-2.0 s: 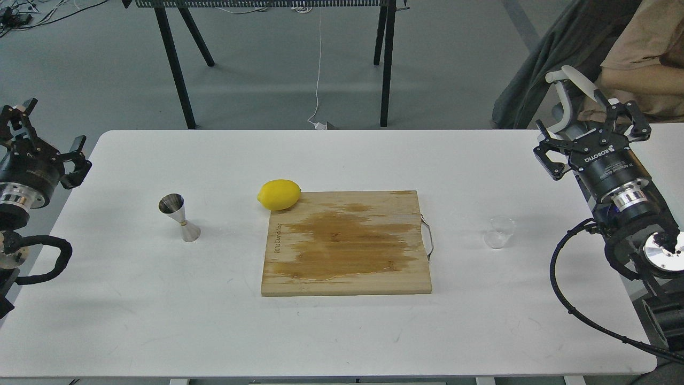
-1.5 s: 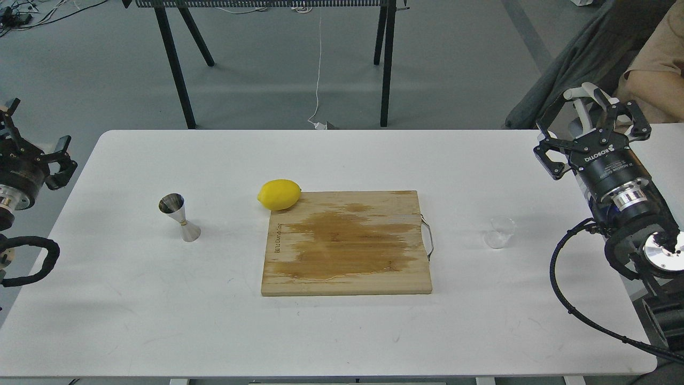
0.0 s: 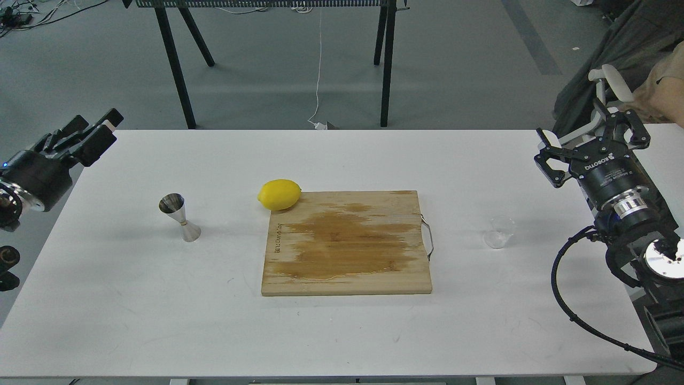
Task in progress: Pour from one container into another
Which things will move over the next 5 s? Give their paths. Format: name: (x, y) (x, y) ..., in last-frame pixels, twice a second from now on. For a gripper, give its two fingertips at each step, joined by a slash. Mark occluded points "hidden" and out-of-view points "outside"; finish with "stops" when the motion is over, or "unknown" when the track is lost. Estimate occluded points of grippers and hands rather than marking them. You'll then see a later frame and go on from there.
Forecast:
steel jigger: (180, 218) (180, 218) (180, 218) (180, 218) (180, 218) (180, 218) (180, 218) (180, 218) (181, 217) (180, 212) (240, 192)
robot's left gripper: (120, 119)/(86, 123) (174, 203)/(142, 198) (172, 232)/(139, 230) (180, 235)/(147, 234) (193, 225)/(160, 224) (204, 223)/(171, 221) (211, 213)/(180, 212) (205, 210)/(183, 209) (199, 213)/(192, 213) (195, 209)/(192, 208) (183, 93)/(179, 92)

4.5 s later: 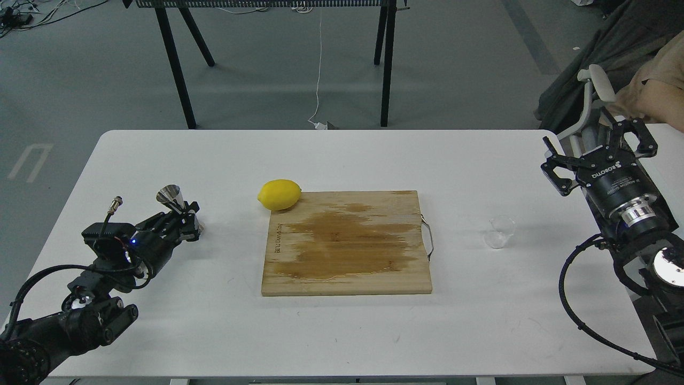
steel jigger: (180, 211) (246, 190) (313, 169) (357, 179) (347, 213) (330, 222) (331, 225) (334, 229) stops
robot's left gripper: (196, 203)/(193, 202) (196, 87)/(193, 86) (336, 119)/(333, 117) (386, 192)/(383, 190) (365, 216)/(361, 213) (347, 222)/(340, 218) (348, 225)/(340, 220) (353, 233)/(337, 222) (361, 240)/(333, 222) (368, 240)/(340, 221) (367, 246)/(339, 228)

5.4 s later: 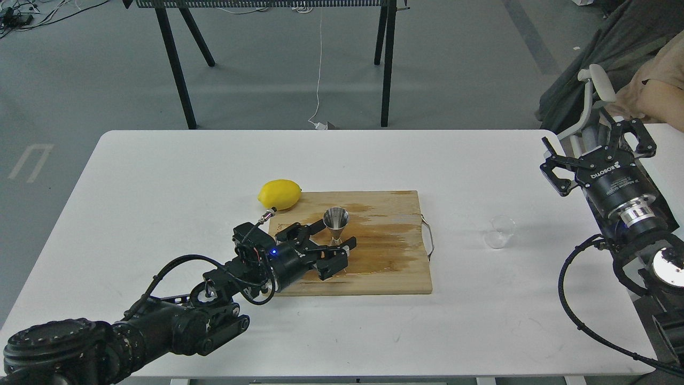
robot's left gripper: (355, 243)/(327, 225) (344, 247)/(316, 230) (314, 243)/(287, 227) (254, 192)/(240, 208) (74, 75)/(108, 114) (43, 61)/(92, 98) (66, 69)/(112, 105) (74, 74)/(119, 110) (71, 78)/(116, 113) stops
robot's right gripper: (601, 110)/(549, 136) (601, 110)/(549, 137) (601, 110)/(549, 137) (595, 111)/(544, 138) (576, 112)/(525, 136) (597, 146)/(545, 155) (601, 199)/(553, 203) (568, 218)/(524, 226) (545, 226)/(503, 235) (525, 234)/(485, 243) (520, 228)/(481, 238)

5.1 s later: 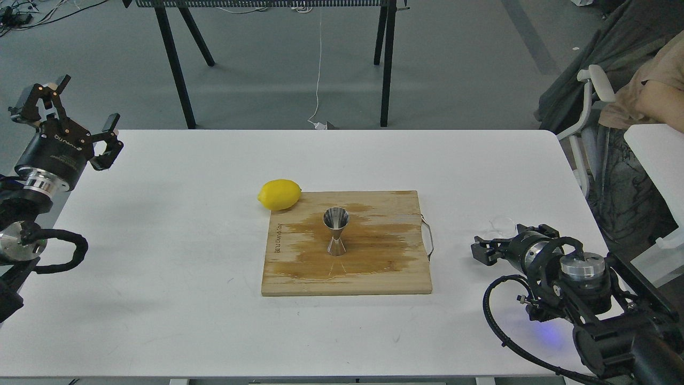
small clear glass cup: (498, 232) (498, 232) (498, 232) (499, 233) (496, 232) (493, 231) (481, 182) (426, 145) (367, 166) (344, 176) (335, 185)
robot's left gripper: (68, 80)/(113, 115) (68, 83)/(112, 117) (67, 85)/(111, 119) (65, 85)/(109, 120) (64, 86)/(109, 121) (65, 86)/(109, 120) (67, 87)/(112, 121) (71, 88)/(115, 122) (76, 92)/(119, 126) stops
robot's right gripper: (519, 228)/(480, 238) (516, 230)/(479, 240) (518, 225)/(481, 234) (511, 224)/(485, 231) (507, 226)/(484, 233) (500, 224)/(482, 230) (485, 171)/(466, 179) (419, 126)/(405, 144) (366, 144)/(360, 165) (338, 156)/(339, 175) (327, 166)/(332, 183)

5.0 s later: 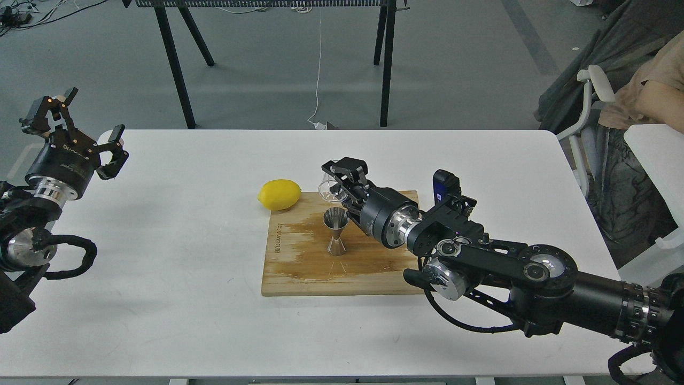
small clear glass cup: (335, 185) (337, 182) (340, 185) (342, 188) (343, 190) (340, 193) (337, 197) (344, 175) (390, 136) (517, 152) (541, 224)
robot's left gripper: (76, 92)/(119, 126) (75, 92)/(118, 126) (75, 93)/(119, 126) (75, 93)/(118, 127) (75, 93)/(118, 127) (75, 93)/(118, 127) (75, 93)/(118, 127) (74, 94)/(117, 128) (75, 98)/(118, 131) (76, 101)/(118, 134) (83, 105)/(124, 137)
robot's right gripper: (327, 166)/(332, 184) (325, 167)/(332, 183) (331, 171)/(340, 186) (332, 177)/(342, 190) (333, 180)/(344, 192) (332, 180)/(343, 191) (323, 190)/(336, 199) (323, 175)/(335, 186) (380, 99)/(376, 119) (538, 128)/(517, 137) (549, 215)/(529, 217)

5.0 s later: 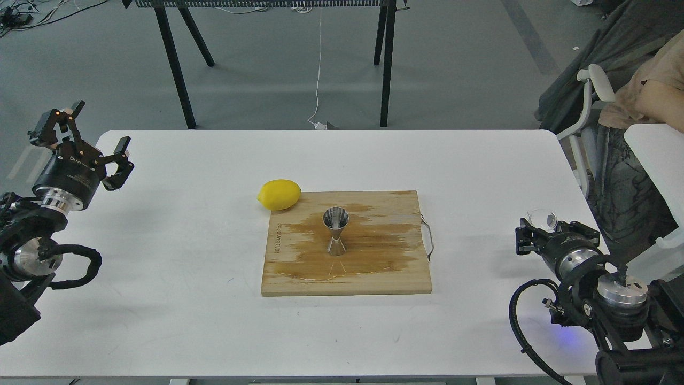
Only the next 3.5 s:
small clear glass cup: (541, 227) (537, 239) (524, 236) (517, 240) stops
robot's right gripper: (549, 216)/(529, 218) (545, 233)/(525, 235) (532, 231)/(510, 234) (533, 233)/(502, 238) (538, 230)/(497, 237) (539, 224)/(497, 232) (541, 195)/(497, 205) (547, 94)/(497, 123)

